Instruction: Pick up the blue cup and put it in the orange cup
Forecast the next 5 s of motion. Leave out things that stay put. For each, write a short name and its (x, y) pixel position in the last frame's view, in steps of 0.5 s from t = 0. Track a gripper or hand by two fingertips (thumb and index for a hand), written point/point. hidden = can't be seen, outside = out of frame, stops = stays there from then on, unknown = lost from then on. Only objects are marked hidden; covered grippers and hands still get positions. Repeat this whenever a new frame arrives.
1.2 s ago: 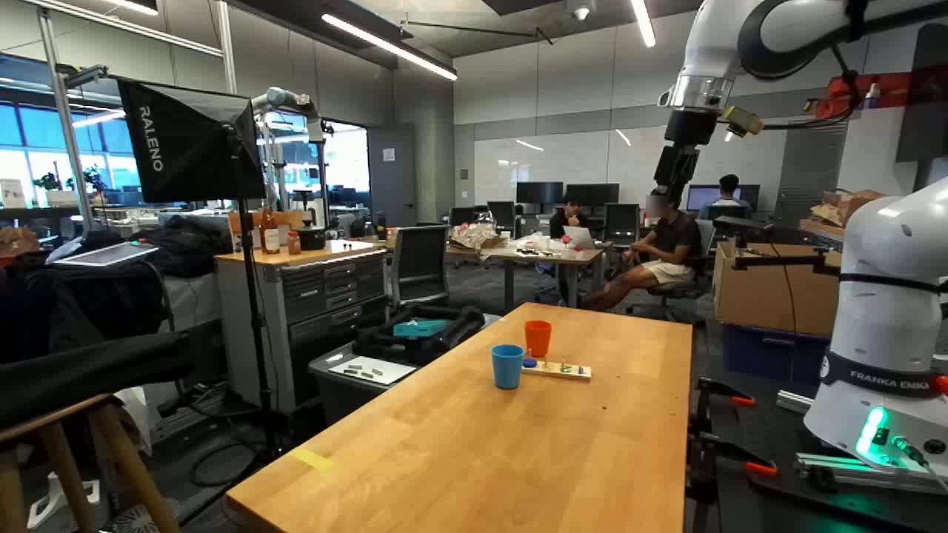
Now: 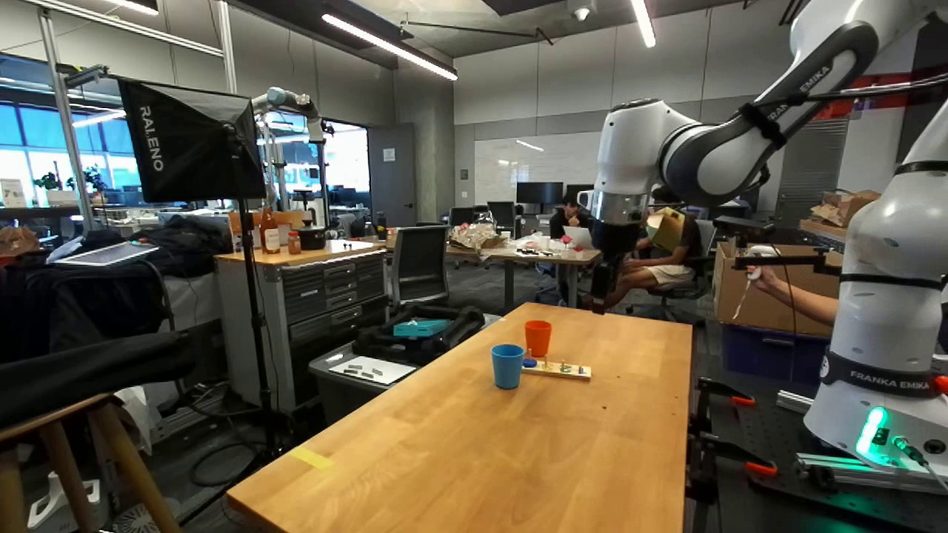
blue cup: (507, 366) (507, 366) (507, 366) (507, 366) (507, 366) (507, 366) (506, 365) (506, 361) (502, 322) (518, 299) (531, 297)
operator's hand: (757, 261)/(745, 269) (735, 263)/(723, 272) (714, 265)/(701, 274) (721, 268)/(709, 279) (735, 274)/(724, 286) (739, 288)/(727, 299) (741, 290)/(730, 300) (750, 278)/(740, 286) (775, 271)/(763, 279) (782, 286)/(771, 296) (779, 296)/(768, 306)
gripper: (610, 289)/(600, 310) (567, 308)/(554, 330) (517, 334)/(499, 357) (482, 352)/(460, 375) (488, 344)/(465, 367) (504, 345)/(483, 370) (506, 365)/(496, 378) (502, 371)/(501, 373) (493, 335)/(492, 336) (510, 298)/(508, 299) (533, 311)/(532, 312)

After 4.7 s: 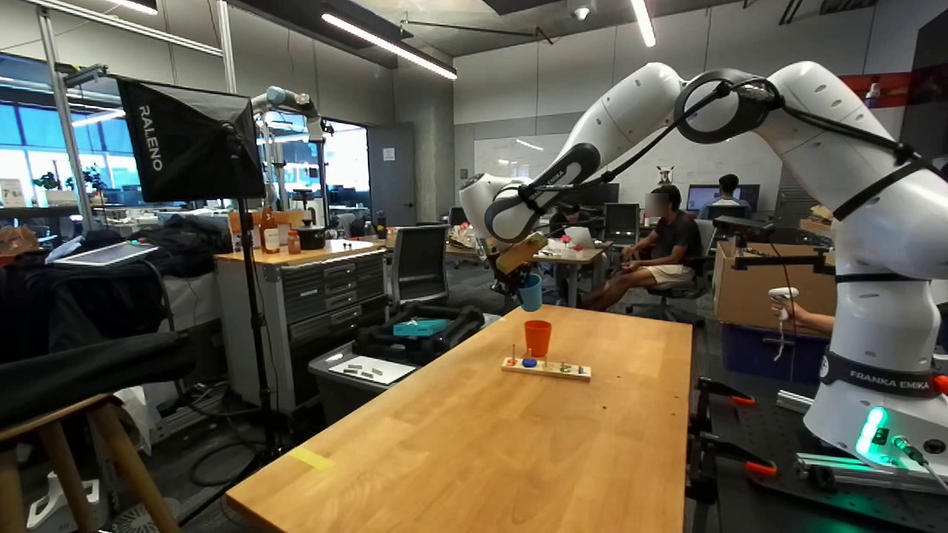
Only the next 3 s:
blue cup: (529, 293) (532, 299) (536, 306) (540, 313) (542, 323) (544, 332) (544, 332)
operator's hand: (782, 296)/(772, 306) (776, 296)/(765, 306) (770, 296)/(759, 306) (769, 293)/(757, 303) (786, 277)/(773, 288) (802, 261)/(789, 273) (815, 247)/(801, 258)
gripper: (521, 300)/(520, 301) (539, 318)/(538, 319) (537, 320)/(536, 321) (531, 319)/(530, 320) (534, 315)/(528, 321) (531, 304)/(511, 318) (508, 277)/(485, 289)

